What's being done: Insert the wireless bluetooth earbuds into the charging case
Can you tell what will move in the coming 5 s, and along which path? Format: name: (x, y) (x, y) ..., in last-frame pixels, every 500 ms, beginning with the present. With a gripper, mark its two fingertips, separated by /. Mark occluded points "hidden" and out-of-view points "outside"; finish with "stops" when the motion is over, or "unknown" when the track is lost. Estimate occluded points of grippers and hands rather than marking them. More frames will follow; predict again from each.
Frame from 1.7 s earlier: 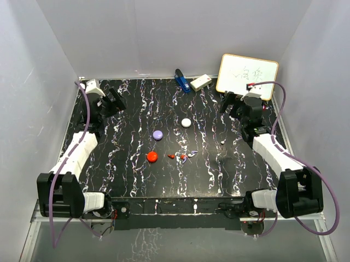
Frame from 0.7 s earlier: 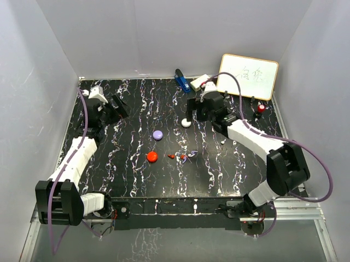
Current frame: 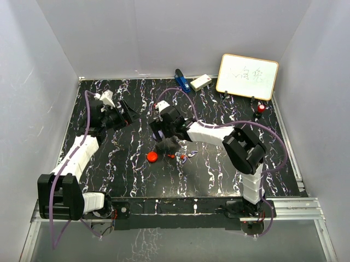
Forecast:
purple charging case: (157, 135) (157, 135) (157, 135) (157, 135) hidden (157, 127) (157, 128) (158, 129) (158, 129) (158, 128) (160, 126)
robot's left gripper: (130, 121)/(141, 115) (126, 125)/(135, 117) (125, 125)/(133, 117) (125, 125)/(132, 116) (132, 126)/(136, 118) (147, 126)/(150, 120) (152, 126)/(154, 122) (156, 126)/(158, 124) (158, 127)/(159, 125) (158, 126)/(159, 126) (159, 122)/(159, 122)
robot's right gripper: (156, 135)/(170, 127) (153, 138)/(165, 129) (153, 139)/(163, 132) (154, 137)/(159, 133) (156, 129)/(161, 123) (155, 130)/(159, 124) (155, 132)/(159, 125) (155, 132)/(159, 125) (156, 132)/(159, 125) (155, 133)/(161, 122) (168, 115)/(179, 106)

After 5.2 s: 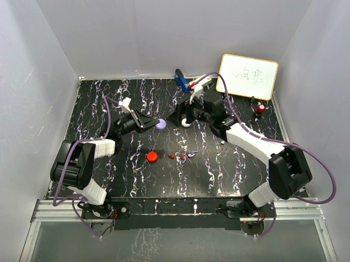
robot's left gripper: (159, 122)/(159, 121) (162, 121)/(162, 121) (162, 121)/(162, 120) (163, 119)/(164, 118) (165, 118)/(165, 118) (162, 115)/(162, 114) (161, 120)/(161, 119) (160, 123)/(160, 122) (158, 123)/(158, 121) (157, 123)/(157, 122) (156, 124)/(156, 123)
robot's right gripper: (167, 117)/(178, 110) (166, 122)/(178, 117) (166, 123)/(177, 118) (166, 125)/(178, 121) (167, 124)/(179, 120) (180, 127)/(194, 124) (184, 144)/(191, 141) (182, 155)/(186, 154) (182, 158)/(186, 156) stops

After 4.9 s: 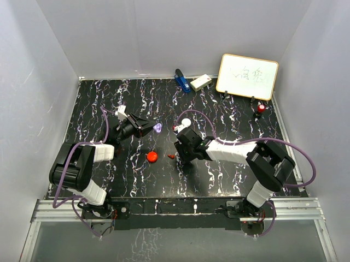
purple earbud: hidden hidden hidden hidden (170, 121) (166, 119) (163, 119) stops
robot's right gripper: (181, 159)/(184, 157) (182, 158)/(183, 157) (181, 149)/(182, 148) (175, 130)/(176, 129) (170, 122)/(171, 121) (165, 118)/(166, 117) (163, 119)/(164, 118) stops

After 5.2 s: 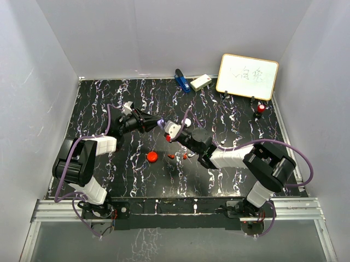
robot's right gripper: (162, 122)/(163, 120) (162, 122)/(163, 120) (162, 122)/(163, 121) (162, 122)/(163, 121) (161, 124)/(164, 120) (166, 115)/(173, 108) (183, 127)/(191, 124) (192, 150)/(198, 148) (191, 154)/(197, 152) (189, 151)/(193, 150) (190, 151)/(194, 150)

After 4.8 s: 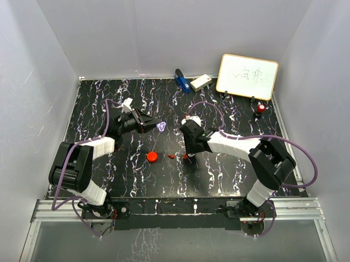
purple charging case: (161, 126) (161, 126) (161, 126) (161, 127) (160, 126) (161, 125) (162, 122) (164, 121) (168, 120) (172, 118) (176, 116)
purple earbud: (162, 125) (162, 125) (162, 125) (162, 125) (162, 125) (162, 124) (163, 121) (166, 120) (170, 119) (174, 117) (178, 114)
purple earbud: hidden hidden hidden hidden hidden hidden (189, 115) (187, 112) (185, 107) stops
robot's left gripper: (161, 123)/(161, 122) (160, 122)/(161, 121) (160, 123)/(161, 122) (160, 123)/(160, 122) (160, 122)/(160, 121) (160, 122)/(160, 121) (161, 117)/(161, 116) (162, 118)/(162, 117) (167, 117)/(167, 116) (173, 114)/(173, 113) (176, 111)/(176, 110)
robot's right gripper: (189, 150)/(193, 150) (191, 152)/(195, 152) (191, 153)/(195, 153) (190, 152)/(193, 152) (192, 152)/(193, 152) (193, 128)/(194, 128) (191, 114)/(192, 115) (186, 109)/(186, 111) (185, 105)/(185, 106) (185, 103)/(185, 105) (185, 107)/(185, 108)

